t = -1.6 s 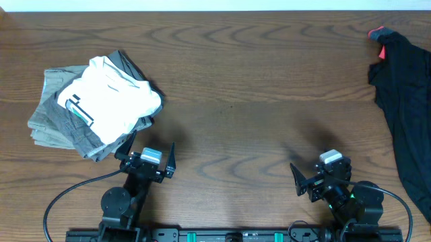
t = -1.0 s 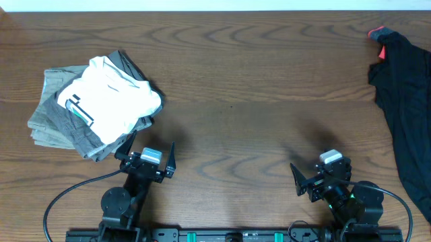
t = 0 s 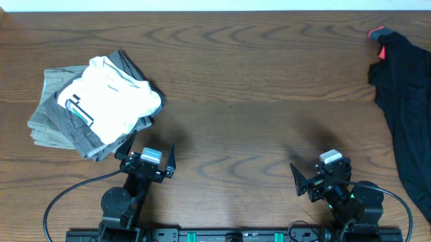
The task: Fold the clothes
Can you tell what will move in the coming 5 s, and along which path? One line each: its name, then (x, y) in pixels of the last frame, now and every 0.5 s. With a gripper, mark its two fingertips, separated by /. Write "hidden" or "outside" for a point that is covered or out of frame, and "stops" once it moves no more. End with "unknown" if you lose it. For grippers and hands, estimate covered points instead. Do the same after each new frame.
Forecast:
robot's left gripper: (136, 134)/(172, 146) (136, 134)/(172, 146) (136, 134)/(172, 146) (136, 134)/(172, 146) (136, 134)/(172, 146) (136, 134)/(172, 146) (136, 134)/(172, 145) (140, 137)/(174, 145) (147, 140)/(179, 148) (145, 134)/(178, 138) (149, 105)/(183, 106)
robot's right gripper: (292, 165)/(324, 152) (292, 165)/(324, 152) (292, 165)/(324, 152) (292, 165)/(324, 152) (292, 165)/(324, 152) (292, 165)/(324, 152) (292, 165)/(324, 152) (292, 164)/(324, 151) (292, 161)/(323, 150) (292, 150)/(321, 145) (297, 110)/(327, 112)

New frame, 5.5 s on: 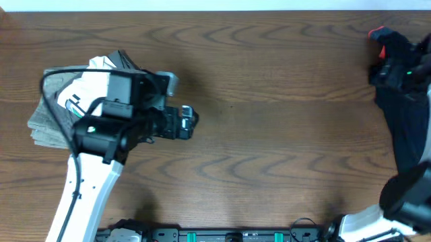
dark leggings with red waistband: (405, 94) (405, 94) (405, 94) (405, 93) (391, 91) (323, 102) (297, 108) (272, 113) (274, 113) (305, 107) (322, 104)
crumpled black garment: (415, 134) (415, 134) (415, 134) (415, 134) (414, 131) (405, 121) (403, 117) (401, 112) stops
robot's left gripper: (164, 110)/(197, 116) (184, 117)/(215, 126) (182, 123)/(213, 132) (182, 123)/(213, 132) (180, 119)/(212, 128) (154, 98)/(193, 108) (144, 98)/(184, 108) (147, 97)/(186, 106) (147, 97)/(186, 106) (150, 93)/(189, 101) (199, 98)/(228, 108)
robot's right gripper: (378, 79)/(405, 94) (397, 68)/(413, 80) (399, 82)/(409, 91) (397, 86)/(397, 86) (368, 41)/(368, 41) (251, 77)/(251, 77) (264, 78)/(287, 74) (296, 109)/(318, 113) (321, 124)/(321, 124) (385, 72)/(392, 75) (363, 81)/(384, 93)

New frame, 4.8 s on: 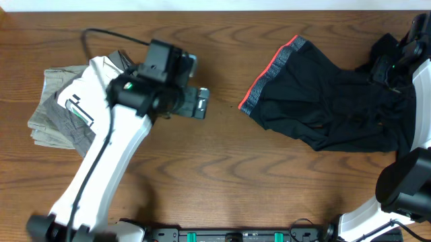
dark leggings with red waistband: (322, 104) (322, 104) (322, 104) (322, 104) (300, 106) (273, 109) (246, 112) (246, 112) (247, 111) (253, 110) (249, 110)
robot's left gripper: (173, 93)/(207, 102) (230, 106)/(255, 117) (241, 108)/(259, 116) (245, 107)/(246, 107) (241, 104)/(252, 108) (215, 98)/(216, 98) (155, 91)/(156, 91) (152, 92)/(153, 92) stops
robot's right gripper: (373, 79)/(396, 90) (350, 78)/(370, 90) (337, 76)/(357, 87) (337, 78)/(356, 88) (337, 79)/(356, 89) (337, 80)/(358, 90) (330, 95)/(351, 105) (297, 97)/(314, 102) (303, 113)/(304, 113) (357, 50)/(357, 50) (361, 76)/(385, 79)

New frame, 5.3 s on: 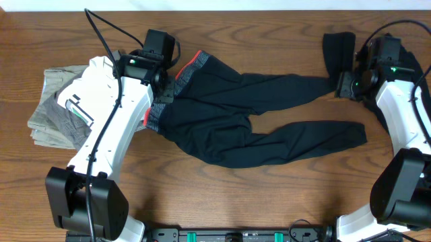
dark leggings with red waistband: (244, 111) (244, 111) (245, 108) (244, 104) (236, 93) (236, 93) (236, 93) (238, 93) stops
robot's left gripper: (144, 90)/(160, 92) (184, 58)/(202, 65) (198, 76)/(202, 78) (185, 58)/(185, 58) (148, 38)/(150, 38) (129, 30)/(141, 30) (133, 51)/(148, 52) (133, 52)/(148, 53) (132, 52)/(149, 53) (131, 66)/(152, 67) (133, 68)/(153, 69)
robot's right gripper: (339, 88)/(360, 93) (320, 102)/(341, 111) (310, 102)/(329, 110) (307, 103)/(325, 112) (324, 115)/(349, 125) (362, 125)/(382, 138) (357, 139)/(357, 139) (381, 137)/(382, 138) (384, 130)/(397, 140) (364, 141)/(373, 148) (366, 141)/(373, 147)

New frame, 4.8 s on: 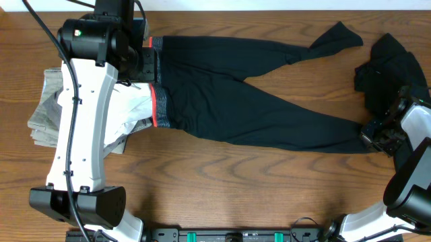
dark leggings with red waistband: (241, 93) (241, 93) (241, 93) (241, 93) (241, 93) (241, 93) (241, 93) (245, 95) (250, 99) stops
robot's left gripper: (132, 71)/(153, 71) (133, 68)/(153, 68) (132, 68)/(153, 68) (132, 66)/(153, 67) (133, 66)/(153, 67) (133, 66)/(153, 67) (133, 66)/(153, 67) (133, 66)/(153, 67) (132, 69)/(153, 69) (139, 78)/(159, 79) (154, 98)/(173, 99)
robot's right gripper: (367, 146)/(367, 146) (368, 131)/(377, 140) (368, 140)/(370, 142) (377, 149)/(377, 149) (377, 132)/(384, 140) (367, 134)/(374, 144) (375, 146)/(375, 146) (388, 163)/(388, 163) (390, 152)/(405, 170) (394, 120)/(395, 121) (393, 121)/(394, 122)

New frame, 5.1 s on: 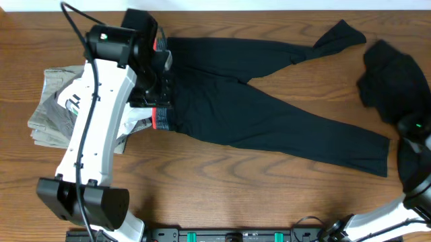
dark leggings with red waistband: (250, 99) (250, 99) (250, 99) (250, 99) (250, 99) (250, 99) (250, 99) (250, 108) (250, 118) stops
robot's left gripper: (155, 103)/(174, 104) (163, 106)/(180, 107) (171, 129)/(191, 132) (158, 132)/(175, 132) (161, 155)/(162, 155) (159, 116)/(170, 115) (169, 122)/(178, 121) (165, 159)/(165, 159) (151, 130)/(169, 129) (148, 119)/(168, 118) (151, 120)/(170, 118)
robot's right gripper: (404, 127)/(404, 127) outside (374, 89)/(381, 103) (367, 101)/(376, 115) (366, 102)/(375, 115) (366, 102)/(375, 115) (366, 102)/(375, 116) (367, 101)/(375, 115) (354, 76)/(365, 86) (324, 47)/(337, 56) (322, 52)/(325, 55)

